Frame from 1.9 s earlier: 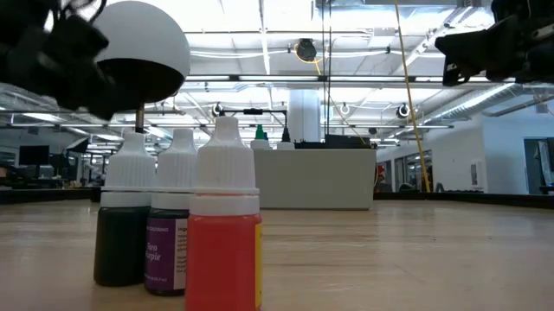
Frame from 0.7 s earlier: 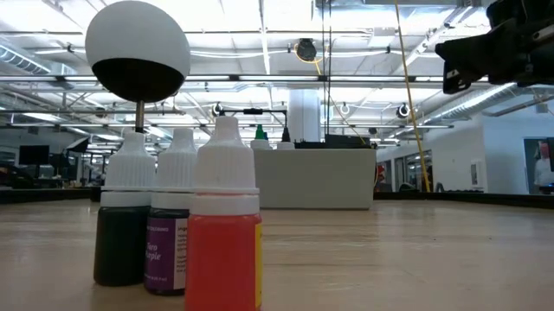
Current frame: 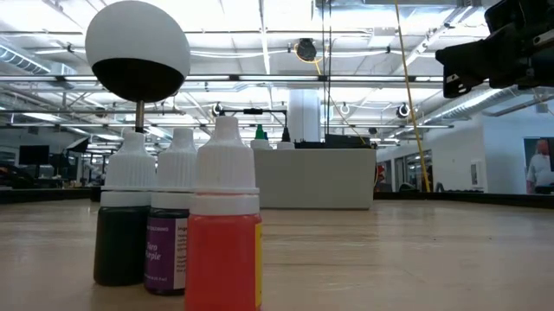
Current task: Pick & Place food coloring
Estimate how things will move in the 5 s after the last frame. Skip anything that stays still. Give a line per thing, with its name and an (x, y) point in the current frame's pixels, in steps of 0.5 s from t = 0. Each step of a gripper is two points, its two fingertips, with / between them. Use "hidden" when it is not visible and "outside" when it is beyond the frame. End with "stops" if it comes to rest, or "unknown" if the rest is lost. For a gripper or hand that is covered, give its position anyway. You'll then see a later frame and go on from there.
robot's left gripper: outside outside outside outside outside outside outside outside outside outside (82, 15)/outside

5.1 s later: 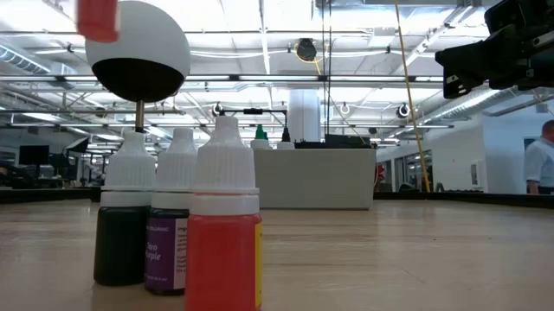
red food coloring bottle: (99, 3) (109, 24) (167, 56) (212, 60) (254, 60) (296, 60) (311, 92) (325, 124) (327, 147) (324, 154) (319, 172)
robot's left gripper: (102, 12)/outside (103, 40)/(87, 29) (161, 69)/(155, 60) (243, 100)/(240, 95) (304, 91)/(303, 90) (298, 65)/(299, 64) (295, 78)/(294, 77) (329, 126)/(329, 127) (328, 146)/(327, 147) (328, 151)/(327, 152) (328, 168)/(327, 169)
robot's right gripper: (440, 60)/(440, 60) (440, 60)/(440, 60) (440, 60)/(440, 60) (437, 65)/(437, 65) (422, 80)/(422, 80) (420, 69)/(420, 69) (420, 68)/(420, 68) (419, 68)/(419, 68) (420, 71)/(420, 71) stops

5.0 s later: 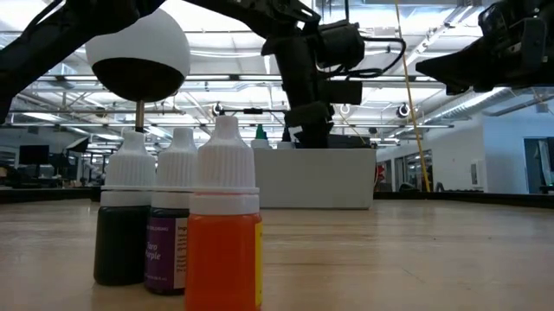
red food coloring bottle: (319, 172) (315, 175) (313, 182) hidden hidden hidden hidden hidden hidden hidden hidden
robot's left gripper: (328, 168)/(327, 169) (324, 167)/(324, 169) (318, 167)/(317, 169) (320, 168)/(319, 170) (322, 165)/(320, 169) (327, 90)/(323, 92) outside outside (137, 19)/(137, 19) (117, 57)/(116, 57) (123, 90)/(122, 90)
robot's right gripper: (420, 72)/(420, 72) (420, 72)/(420, 72) (420, 72)/(420, 72) (420, 72)/(420, 72) (420, 72)/(420, 72) (420, 71)/(420, 71) (420, 69)/(420, 69) (420, 70)/(420, 70) (420, 76)/(420, 76) (425, 83)/(425, 83) (425, 80)/(425, 80)

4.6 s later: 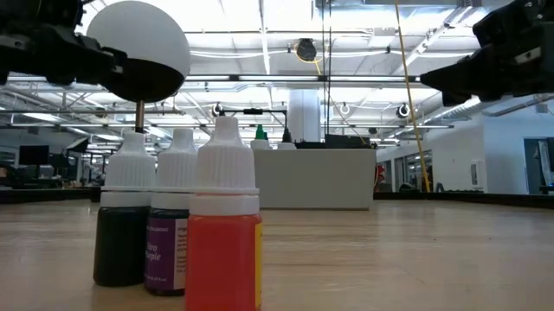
robot's left gripper: (114, 63)/(114, 63) (123, 90)/(123, 90) (138, 102)/(135, 102) (114, 61)/(114, 61) (134, 61)/(129, 59) (134, 56)/(129, 54) (133, 56)/(128, 53) (133, 59)/(128, 56) (133, 62)/(128, 59) (132, 72)/(127, 70) (131, 79)/(127, 77)
robot's right gripper: (425, 82)/(425, 82) (425, 80)/(425, 80) (425, 84)/(425, 84) (425, 89)/(425, 89) (422, 86)/(422, 86) (365, 42)/(365, 42) (321, 27)/(321, 27) (312, 19)/(312, 19) outside outside outside

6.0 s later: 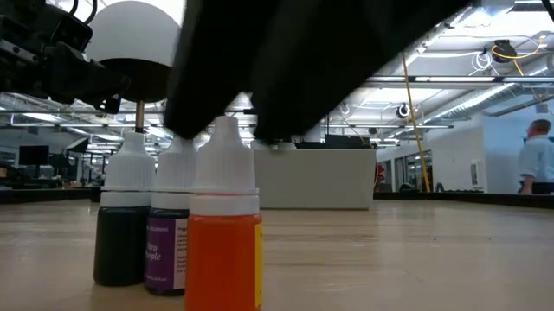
orange food coloring bottle: (224, 221) (228, 222) (232, 223) (237, 223) (245, 219) hidden (421, 35) (452, 85) (419, 107) (396, 100) (381, 113)
robot's left gripper: (131, 83)/(126, 81) (130, 86)/(125, 84) (130, 86)/(125, 84) (130, 87)/(125, 85) (130, 88)/(125, 86) (129, 91)/(124, 88) (129, 91)/(124, 89) (137, 94)/(133, 92) (143, 96)/(140, 95) (142, 99)/(139, 100) (146, 82)/(143, 82)
robot's right gripper: (246, 21)/(188, 44) (247, 65)/(187, 80) (208, 53)/(158, 76) (241, 142)/(191, 147) (236, 73)/(207, 86) outside (436, 47)/(428, 53) (454, 84)/(449, 89) (414, 106)/(412, 108) (390, 96)/(389, 98) (376, 112)/(376, 114)

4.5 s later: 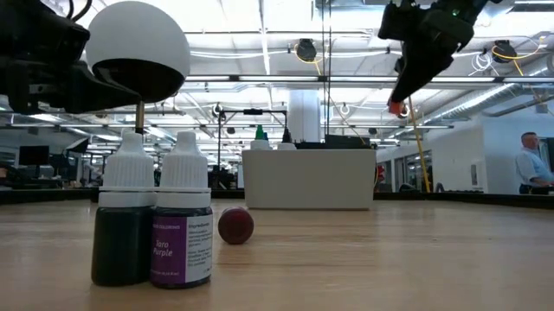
orange food coloring bottle: (396, 100) (381, 113) (362, 118) (348, 129) (334, 140) (330, 152) (326, 155) hidden hidden hidden hidden
robot's left gripper: (142, 99)/(139, 100) (146, 82)/(143, 82) stops
robot's right gripper: (390, 96)/(389, 98) (376, 112)/(376, 114) (342, 105)/(342, 107) (332, 140)/(332, 140) (331, 143)/(330, 143) (327, 157)/(327, 158) (326, 164)/(326, 164) (339, 164)/(339, 164) (339, 171)/(339, 171) stops

